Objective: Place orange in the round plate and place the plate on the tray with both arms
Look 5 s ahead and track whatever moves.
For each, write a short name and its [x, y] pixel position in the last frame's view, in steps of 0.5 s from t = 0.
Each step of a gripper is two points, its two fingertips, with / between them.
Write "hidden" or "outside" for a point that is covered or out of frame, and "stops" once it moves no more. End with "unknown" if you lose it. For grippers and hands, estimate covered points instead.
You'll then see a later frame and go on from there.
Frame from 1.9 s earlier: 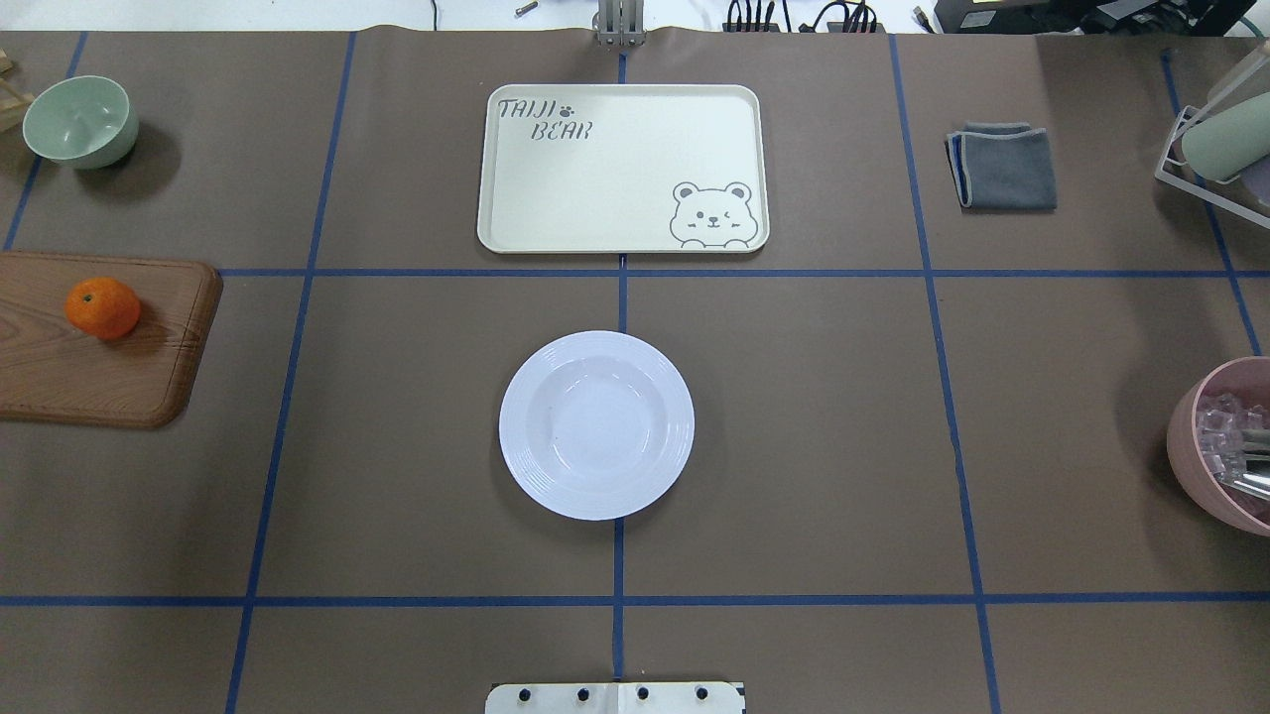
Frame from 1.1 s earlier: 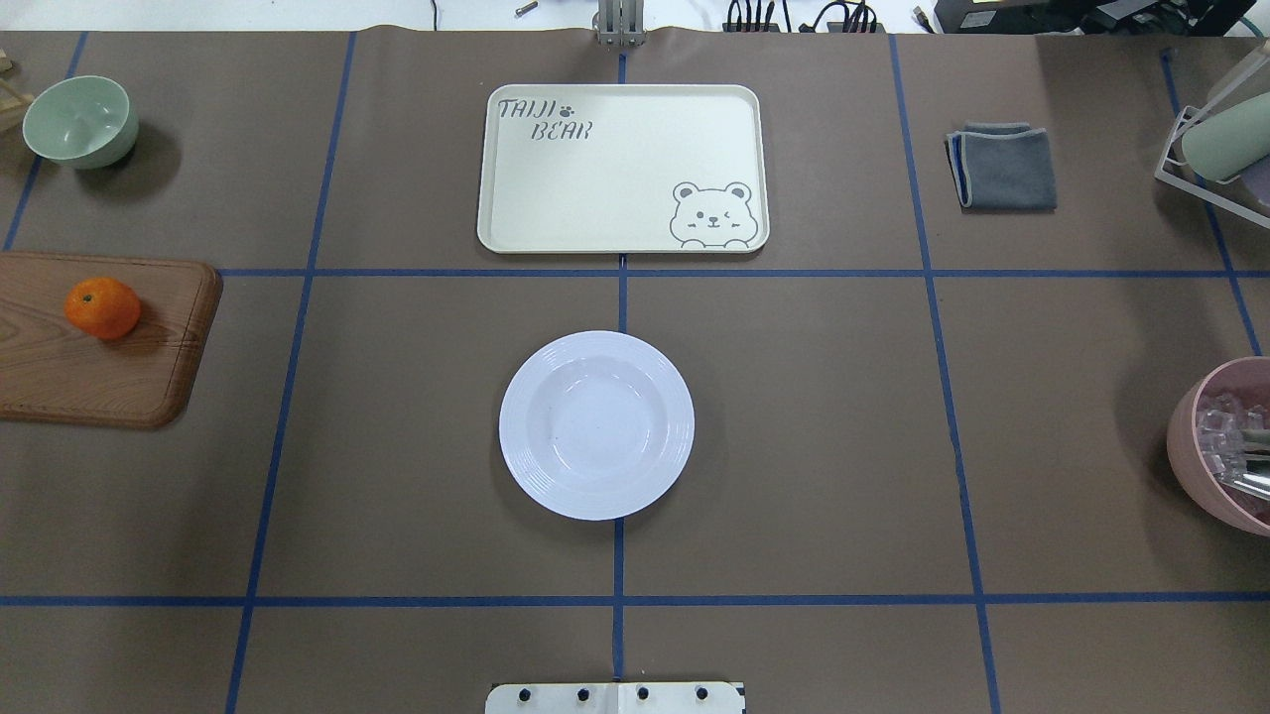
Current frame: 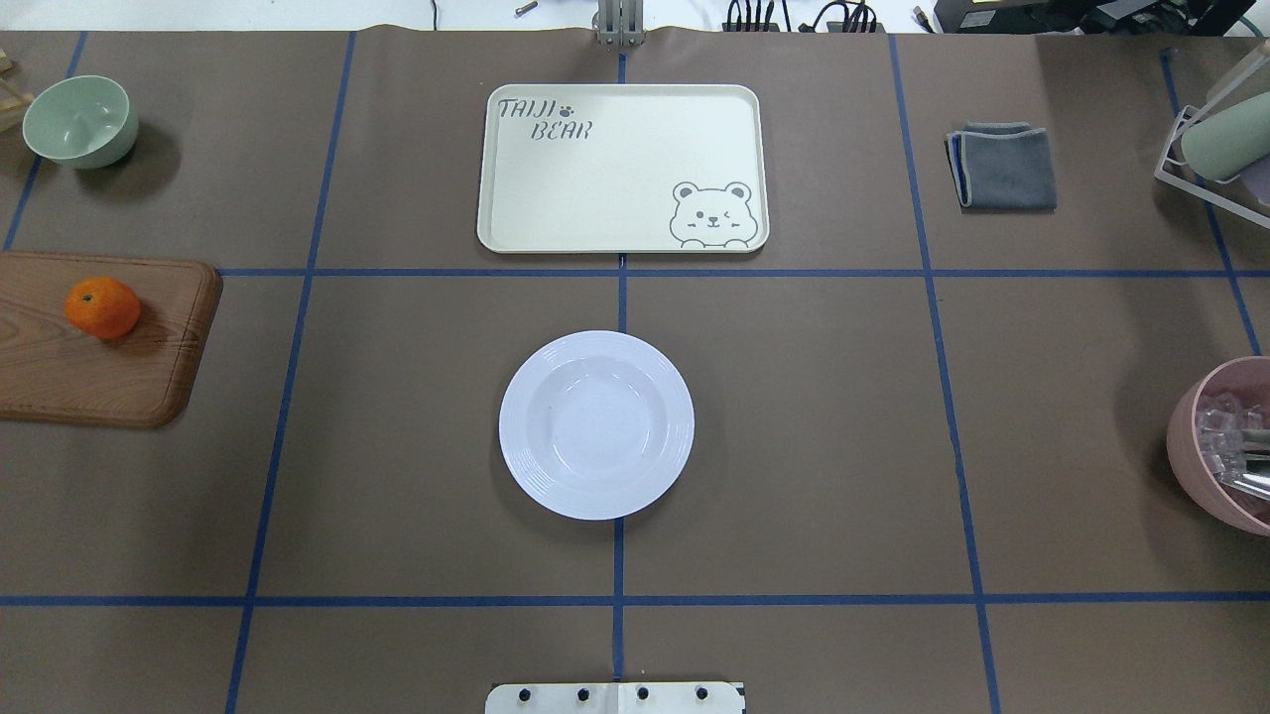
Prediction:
orange: [103, 307] [103, 307] [103, 307] [103, 307] [103, 307] [113, 299] [229, 274] [454, 341] [592, 405] [607, 418] [609, 420]
robot's left gripper: outside outside/[73, 275] [52, 292]/[126, 295] [56, 298]/[129, 302] [64, 298]/[134, 301] [90, 290]/[145, 292] [227, 266]/[286, 261] [453, 339]/[512, 322] [571, 410]/[627, 393] [576, 418]/[632, 400] [545, 407]/[619, 389]
robot's right gripper: outside outside outside outside outside outside outside outside outside outside [1234, 213]/outside

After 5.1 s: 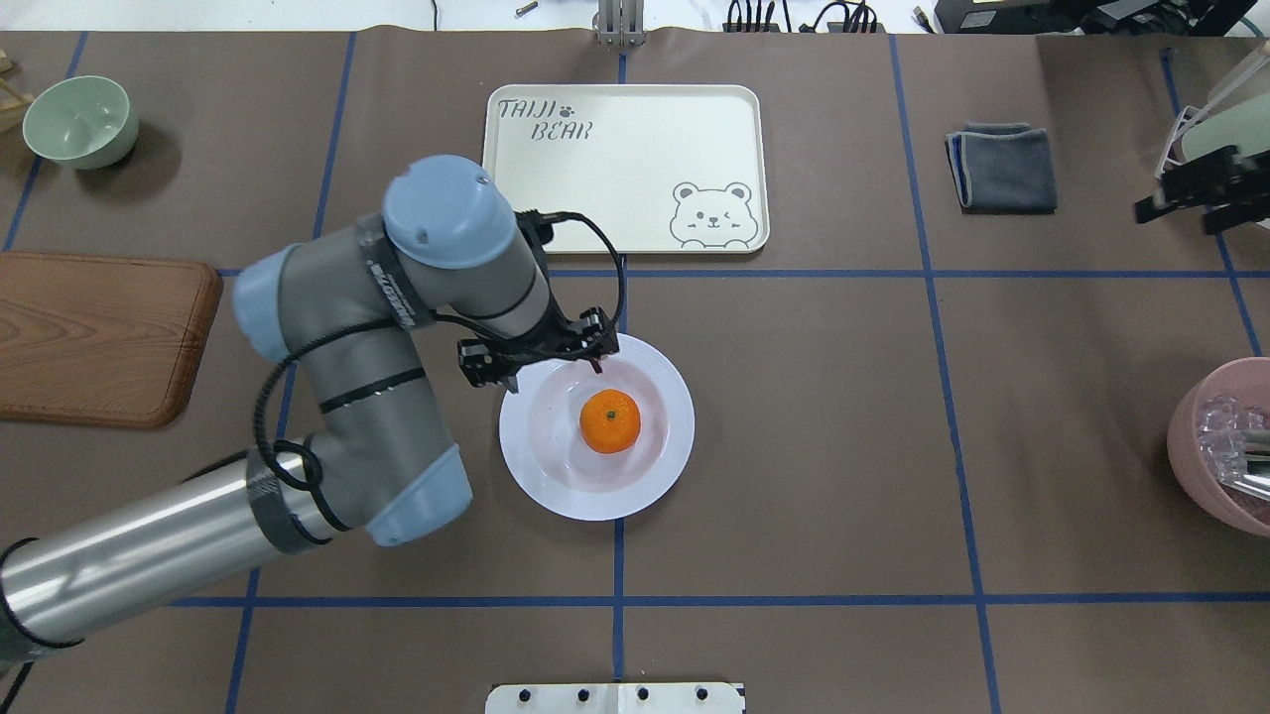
orange: [609, 420] [609, 420] [609, 420] [609, 420] [609, 420] [609, 420] [601, 417] [587, 412] [559, 394] [518, 338] [546, 205]
white round plate: [595, 424] [595, 424] [595, 424] [595, 424] [595, 424] [595, 424] [587, 421] [573, 415] [554, 402] [536, 356] [562, 221]
robot's left gripper: [523, 386]/[599, 368] [393, 255]/[471, 235] [213, 147]/[298, 130] [132, 123]/[221, 111] [93, 115]/[184, 107] [83, 118]/[174, 110] [77, 128]/[168, 119] [76, 129]/[167, 120] stops
robot's right gripper: [1150, 217]/[1215, 227] [885, 246]/[941, 275] [747, 311]/[796, 346] [682, 357]/[729, 391] [666, 387]/[712, 418] [640, 404]/[687, 434] [626, 409]/[673, 441] [624, 411]/[651, 431] [618, 409]/[628, 416] [594, 358]/[596, 360] [623, 235]/[624, 239]

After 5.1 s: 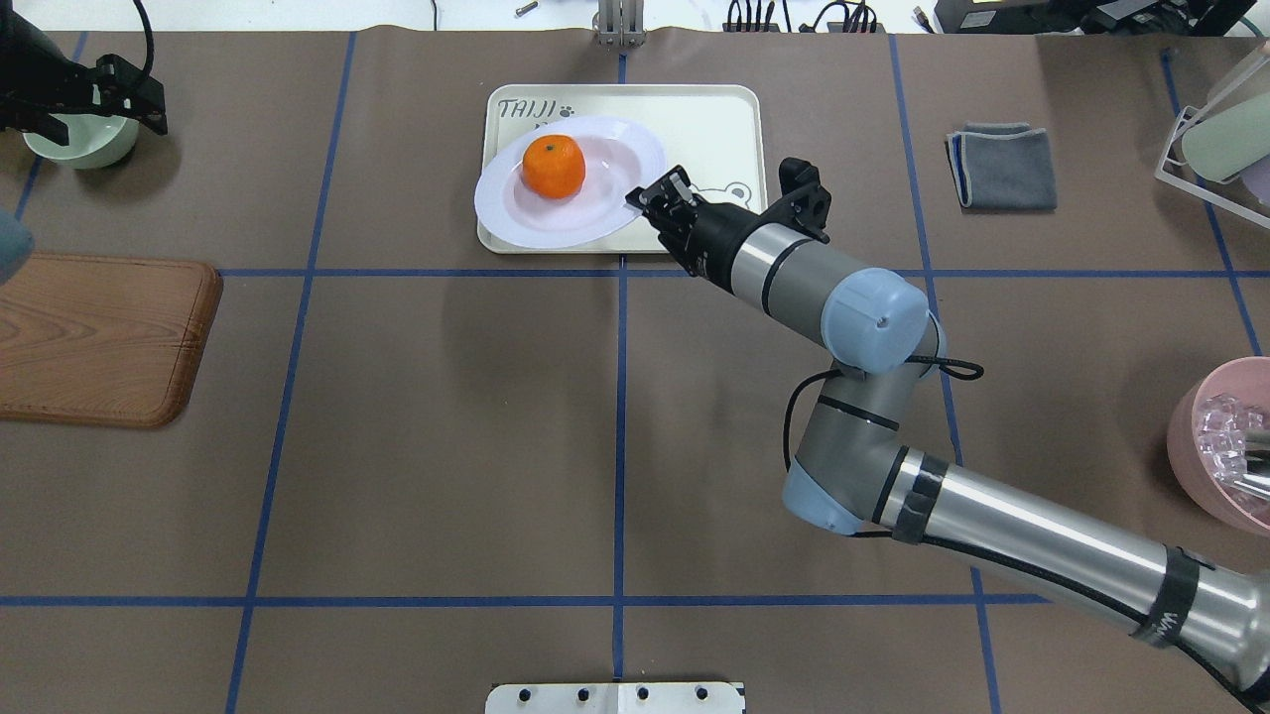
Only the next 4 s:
orange: [554, 167] [580, 123] [595, 127] [609, 138] stops
white round plate: [569, 182] [594, 137] [607, 141] [618, 153] stops
robot's left gripper: [68, 134]/[159, 125] [67, 134]/[158, 125] [66, 135]/[158, 126] [66, 137]/[157, 128] [33, 140]/[126, 133] outside outside outside outside
robot's right gripper: [632, 195]/[633, 198] [655, 142]/[657, 146] [662, 154]/[667, 162] [711, 169]/[753, 200] [942, 161]/[1016, 182] outside outside outside outside

